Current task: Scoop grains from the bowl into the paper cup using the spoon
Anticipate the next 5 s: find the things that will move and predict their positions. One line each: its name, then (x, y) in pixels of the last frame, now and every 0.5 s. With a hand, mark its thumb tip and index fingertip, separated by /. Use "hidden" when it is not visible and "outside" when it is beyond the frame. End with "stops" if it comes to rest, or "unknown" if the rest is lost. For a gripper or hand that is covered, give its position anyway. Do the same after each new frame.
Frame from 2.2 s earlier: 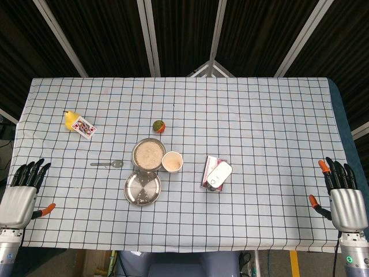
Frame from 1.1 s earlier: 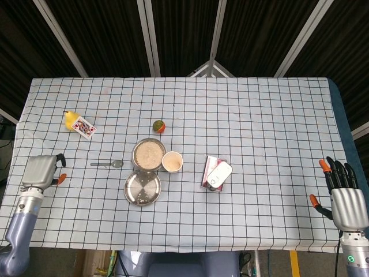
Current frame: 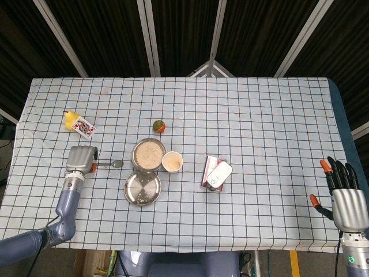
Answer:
metal spoon: (109, 164) (109, 164) (108, 164) (108, 164) (108, 162) (112, 152) (126, 144) (140, 141) (146, 141) (148, 143) (149, 146)
left robot hand: (95, 165)/(95, 160) (99, 166)/(98, 161) (98, 166)/(98, 161) (98, 165)/(97, 161) (97, 161)/(97, 157) (100, 150)/(100, 146) (114, 141)/(117, 137) (134, 136)/(138, 133) (142, 136)/(146, 133) (144, 137)/(148, 134) (146, 141)/(150, 137)

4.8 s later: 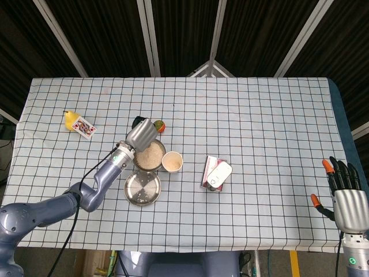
metal spoon: (149, 144) (150, 149) (150, 154) (149, 155) (148, 152) (146, 152) (141, 151) (147, 147) (160, 148) (170, 153) (174, 156)
left robot hand: (145, 138)/(149, 135) (147, 144)/(152, 141) (146, 148)/(151, 144) (143, 149)/(148, 145) (140, 149)/(144, 145) (135, 148)/(138, 144) (129, 148)/(131, 143) (134, 143)/(136, 139) (147, 143)/(151, 138) (161, 147)/(165, 142) (171, 150)/(178, 146)

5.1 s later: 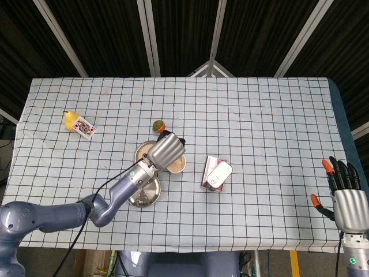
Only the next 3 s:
metal spoon: (175, 156) (177, 156) (175, 156) (164, 161) (148, 171) (136, 177) (135, 177)
left robot hand: (174, 151)/(180, 147) (180, 152)/(187, 150) (177, 152)/(185, 150) (157, 154)/(163, 151) (136, 169)/(139, 162) (129, 185)/(132, 175) (116, 177)/(119, 162)

